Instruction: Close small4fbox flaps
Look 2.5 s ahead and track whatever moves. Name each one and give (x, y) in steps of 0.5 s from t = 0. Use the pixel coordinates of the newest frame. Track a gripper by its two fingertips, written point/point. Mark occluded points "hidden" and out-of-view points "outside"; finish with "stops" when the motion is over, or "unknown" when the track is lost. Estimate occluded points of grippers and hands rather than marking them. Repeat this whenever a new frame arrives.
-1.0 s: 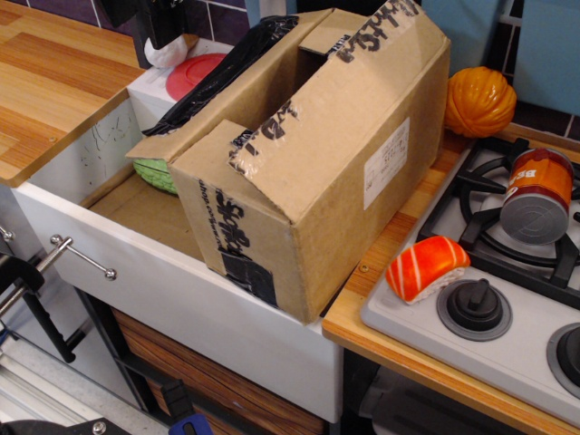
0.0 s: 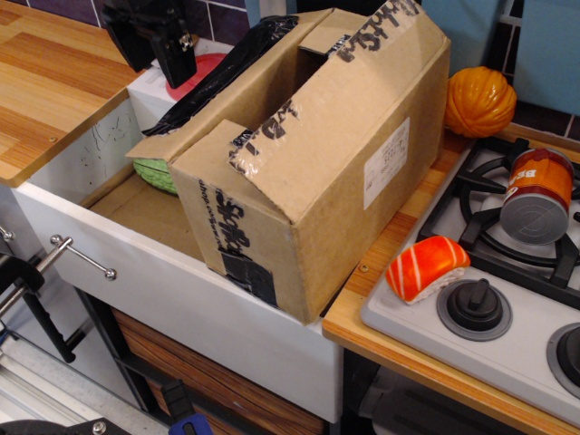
black robot gripper: (179, 85)/(140, 70) (200, 94)/(159, 80) (208, 99)/(173, 94) (204, 83)/(165, 81) (207, 53)/(166, 49) (260, 45)/(211, 47)

